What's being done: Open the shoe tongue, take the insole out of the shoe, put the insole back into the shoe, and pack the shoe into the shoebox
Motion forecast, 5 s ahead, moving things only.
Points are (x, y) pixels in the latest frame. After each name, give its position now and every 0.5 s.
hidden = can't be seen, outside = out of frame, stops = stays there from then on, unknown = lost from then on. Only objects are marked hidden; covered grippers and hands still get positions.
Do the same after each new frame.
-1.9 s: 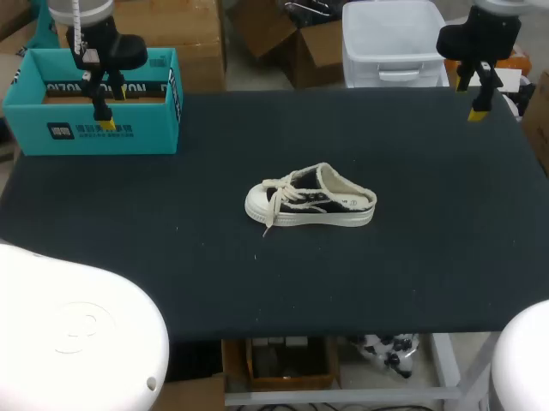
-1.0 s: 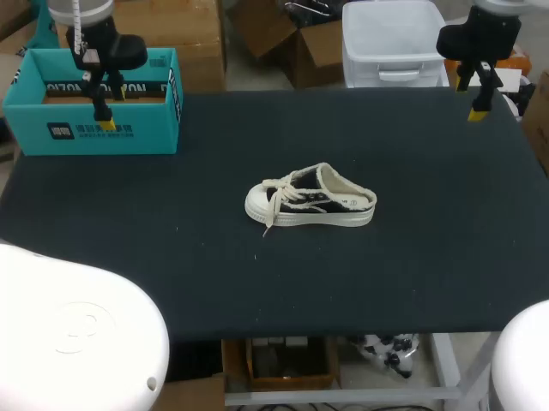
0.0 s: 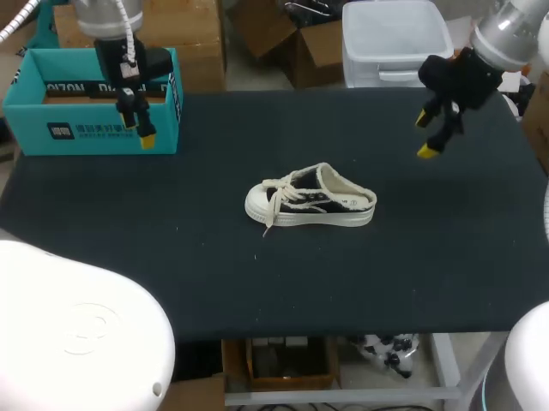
robot's left gripper: (140, 130) (162, 136) (185, 148) (206, 165) (218, 168) (229, 170) (249, 172) (286, 164) (309, 167) (314, 170) (303, 170)
robot's right gripper: (424, 136) (413, 144) (389, 176) (376, 196) (364, 202) (359, 208) stops

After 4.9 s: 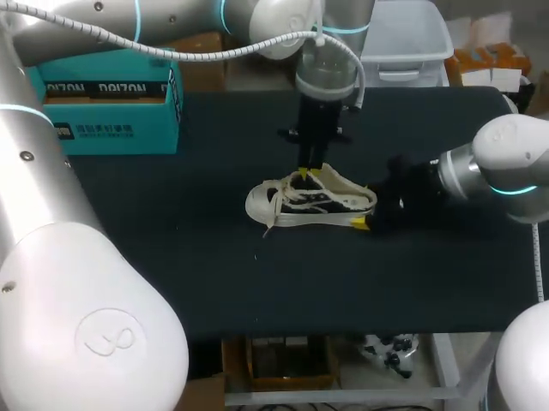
robot's left gripper: (307, 171) (275, 171) (265, 174) (270, 158) (289, 139) (285, 139) (311, 142) (317, 170) (316, 194) (318, 200) (318, 205)

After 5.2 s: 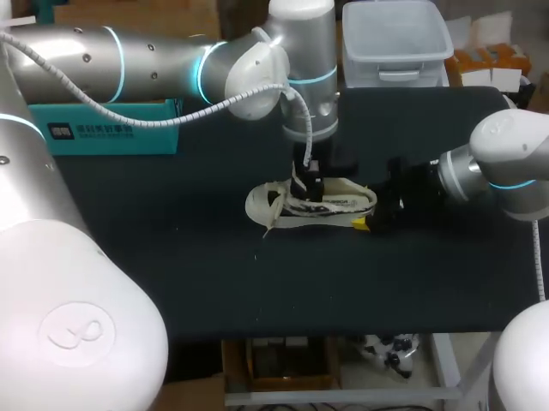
blue and white insole: (316, 203) (316, 203) (318, 202) (320, 200) (322, 198) (327, 193) (335, 186) (342, 179) (334, 166) (322, 150) (295, 140)
robot's left gripper: (319, 206) (321, 206) (324, 204) (327, 196) (329, 192) (331, 186) (336, 172) (350, 167) (344, 151) (331, 135) (300, 122)
robot's right gripper: (361, 210) (361, 210) (361, 210) (362, 209) (362, 209) (362, 209) (362, 209) (362, 210) (367, 211) (388, 191) (378, 169)

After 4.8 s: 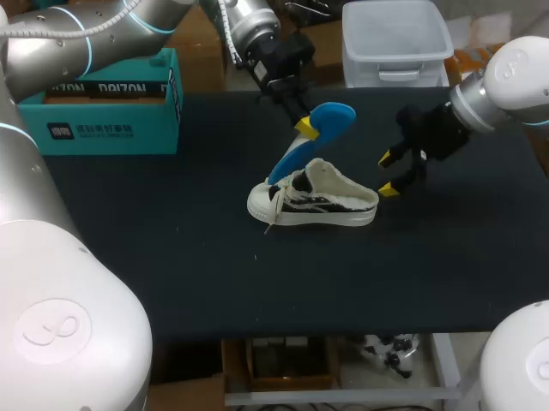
blue and white insole: (311, 140) (271, 140) (230, 140) (215, 143) (216, 143) (228, 136) (242, 128) (253, 123) (258, 122) (261, 126) (265, 131)
robot's left gripper: (317, 126) (268, 119) (230, 125) (217, 129) (219, 129) (229, 121) (245, 110) (259, 109) (265, 105) (266, 111) (262, 115)
robot's right gripper: (386, 175) (362, 164) (336, 166) (329, 169) (326, 172) (330, 164) (332, 167) (332, 175) (334, 167) (335, 177) (344, 177)

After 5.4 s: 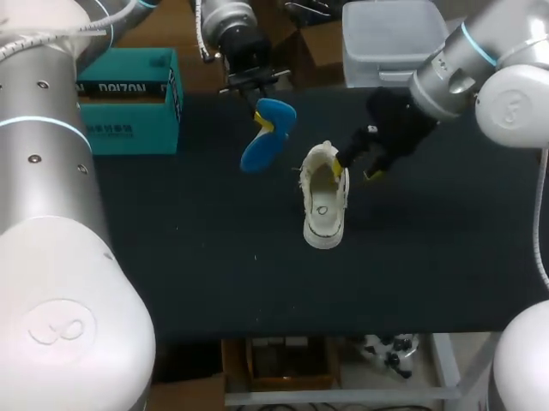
blue and white insole: (269, 135) (263, 141) (288, 155) (311, 169) (316, 178) (317, 185) (320, 187) (322, 188) (326, 188) (330, 187) (332, 187)
robot's left gripper: (276, 118) (269, 120) (295, 142) (312, 152) (321, 168) (320, 178) (321, 178) (327, 181) (323, 184) (310, 165) (295, 142)
robot's right gripper: (356, 171) (364, 169) (371, 170) (371, 169) (374, 188) (368, 188) (357, 184) (346, 188) stops

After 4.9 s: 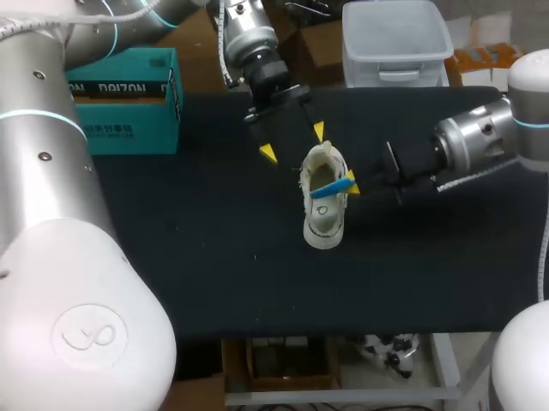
blue and white insole: (332, 187) (332, 189) (332, 188) (332, 185) (332, 183) (326, 191) (317, 197) (314, 196) (314, 195) (317, 197) (321, 199)
robot's left gripper: (298, 145) (282, 135) (278, 133) (278, 157) (278, 159) (286, 166) (292, 179) (300, 187) (305, 187) (309, 188) (314, 190)
robot's right gripper: (345, 189) (345, 191) (344, 189) (345, 184) (345, 184) (341, 194) (336, 199) (334, 201) (332, 200) (329, 204) (331, 208)

